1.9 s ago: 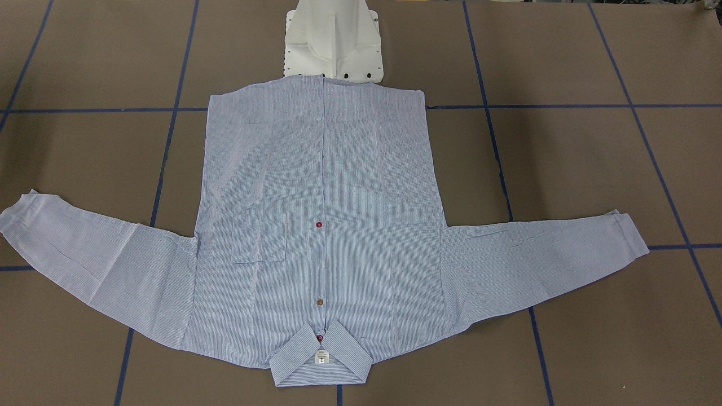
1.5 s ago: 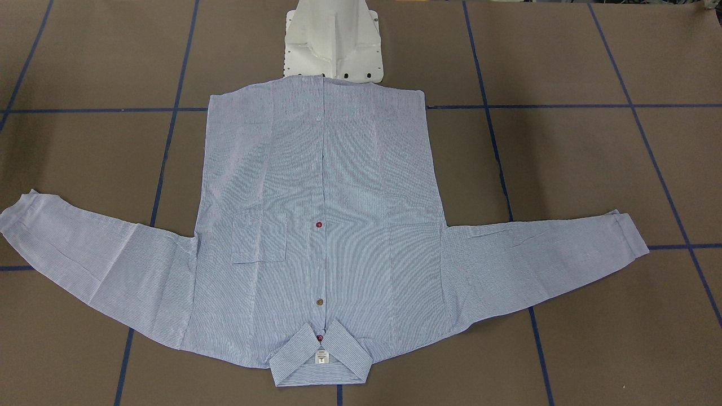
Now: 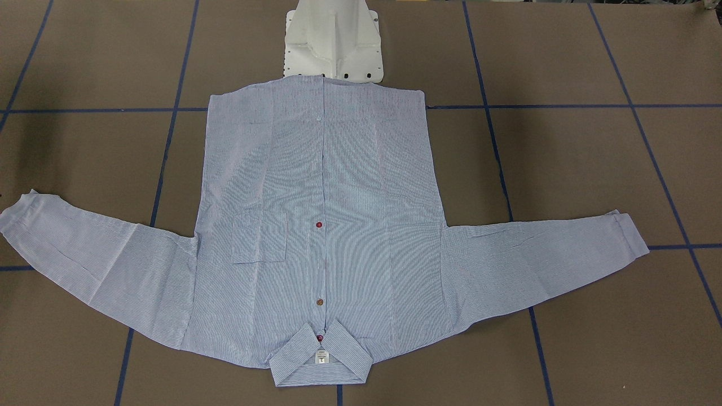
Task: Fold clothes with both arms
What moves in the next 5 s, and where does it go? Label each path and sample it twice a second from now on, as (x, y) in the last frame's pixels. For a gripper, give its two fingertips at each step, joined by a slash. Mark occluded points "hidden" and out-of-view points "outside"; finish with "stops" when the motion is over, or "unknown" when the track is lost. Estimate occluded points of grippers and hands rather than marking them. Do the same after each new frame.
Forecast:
light blue striped shirt: (319, 235) (319, 235) (319, 235) (319, 235) (319, 235) (319, 235) (319, 235) (319, 235) (320, 235) (329, 235) (337, 235)
robot's right gripper: outside (19, 202)/outside (31, 201)/(4, 187) (37, 201)/(12, 188) (42, 202)/(20, 190) (43, 201)/(24, 192) (35, 198)/(34, 197) (41, 199)/(40, 198) (70, 224)/(69, 223) (182, 245)/(181, 245) (288, 256)/(287, 256)

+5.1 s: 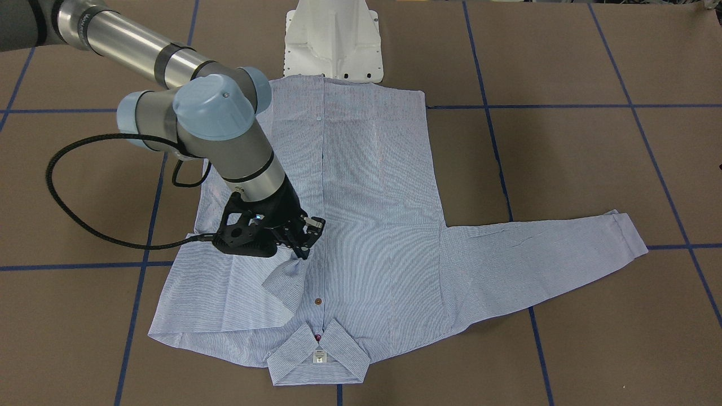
robot's left gripper: outside outside outside outside/(721, 180) outside/(685, 220) (649, 230)/(619, 227) (632, 219)/(609, 218) (626, 218)/(610, 217) (616, 219)/(615, 219) (593, 224)/(593, 224) (511, 247)/(510, 247)
robot's right gripper: (303, 255)/(302, 255) (354, 242)/(353, 242) (374, 241)/(372, 241) (395, 243)/(361, 242) (378, 255)/(333, 251) (301, 267)/(258, 259) (285, 266)/(242, 258) (279, 268)/(237, 260) (255, 272)/(215, 262) (214, 274)/(175, 262) (166, 271)/(127, 260)

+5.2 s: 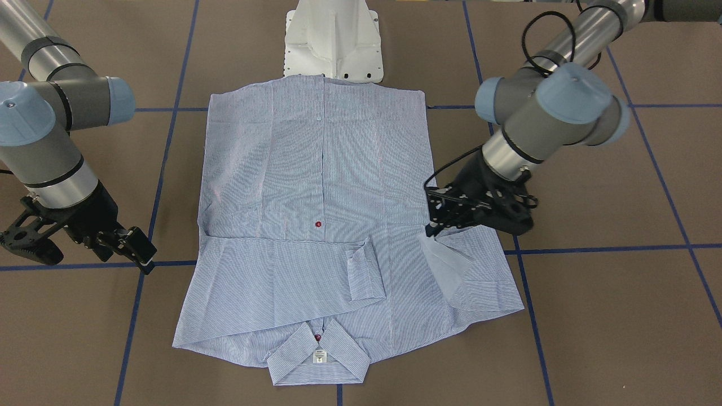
robot's left gripper: (437, 238)/(436, 238) (341, 213)/(341, 212) (287, 205)/(287, 205) (266, 204)/(265, 203) (248, 197)/(247, 197) (243, 197)/(228, 193) (253, 187)/(213, 172) (341, 159)/(307, 142) (387, 136)/(353, 119) (399, 140)/(364, 125) (411, 146)/(375, 131)
robot's right gripper: (150, 271)/(111, 259) (130, 272)/(91, 260) (122, 273)/(82, 261) (120, 274)/(80, 262) (116, 273)/(76, 261) (113, 272)/(73, 259) (117, 241)/(79, 230) (167, 169)/(138, 157) (202, 129)/(179, 118) (218, 111)/(197, 101) (223, 104)/(203, 94)

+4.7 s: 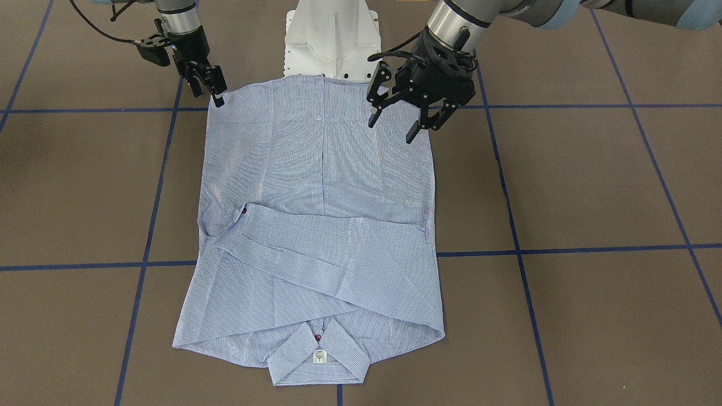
robot's left gripper: (402, 142)/(367, 127) (413, 146)/(377, 132) (416, 148)/(380, 134) (419, 149)/(383, 135) (448, 139)/(412, 128) (442, 97)/(408, 92) (433, 88)/(405, 89) (428, 93)/(405, 95) (426, 95)/(408, 96) stops
robot's right gripper: (220, 107)/(200, 98) (223, 103)/(203, 94) (223, 104)/(207, 96) (219, 101)/(215, 99) (220, 95)/(220, 94) (224, 86)/(224, 86) stops

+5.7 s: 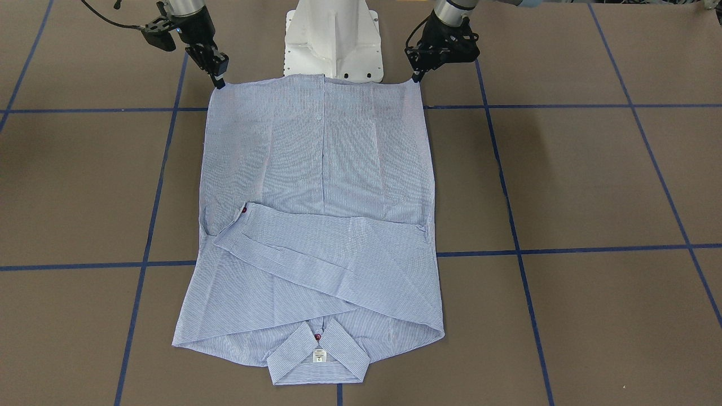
light blue striped shirt: (315, 228) (318, 216) (318, 212) (319, 224) (320, 243) (320, 262) (320, 270) (322, 274) stops
robot's left gripper: (412, 84)/(412, 84) (407, 54)/(407, 54) (412, 60)/(412, 60) (432, 117)/(432, 118) (457, 143)/(457, 143) (458, 202)/(458, 202) (465, 255)/(464, 256) (462, 293)/(462, 294) (465, 314)/(464, 314) (469, 324)/(468, 324) (474, 324)/(465, 329)
robot's right gripper: (221, 89)/(221, 89) (217, 84)/(216, 84) (210, 93)/(210, 93) (218, 127)/(217, 127) (191, 155)/(190, 155) (182, 214)/(182, 214) (185, 287)/(185, 286) (188, 331)/(188, 330) (192, 340)/(192, 340) (190, 353)/(189, 349) (187, 362)/(184, 349)

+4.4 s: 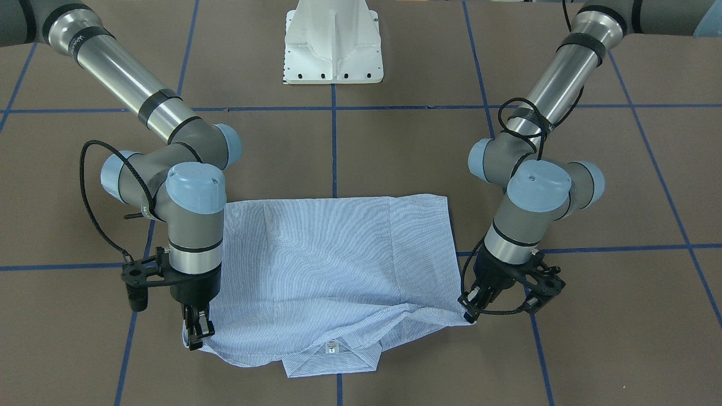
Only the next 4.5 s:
light blue striped shirt: (325, 279) (324, 279) (323, 279) (323, 279) (323, 279) (315, 270) (303, 256) (292, 240) (286, 219) (280, 198)
robot's left gripper: (467, 322)/(467, 322) (473, 324)/(467, 328) (474, 316)/(464, 321) (482, 291)/(470, 294) (484, 290)/(473, 294) (488, 290)/(477, 293) (493, 288)/(482, 292) (494, 272)/(484, 275) (465, 231)/(453, 231) (439, 190)/(423, 190)
robot's right gripper: (195, 348)/(195, 346) (185, 362)/(182, 351) (194, 333)/(190, 319) (212, 246)/(204, 233) (208, 222)/(197, 207) (209, 222)/(202, 213) (204, 209)/(203, 209) (203, 127)/(202, 127) (235, 49)/(230, 46) (243, 57)/(221, 42)

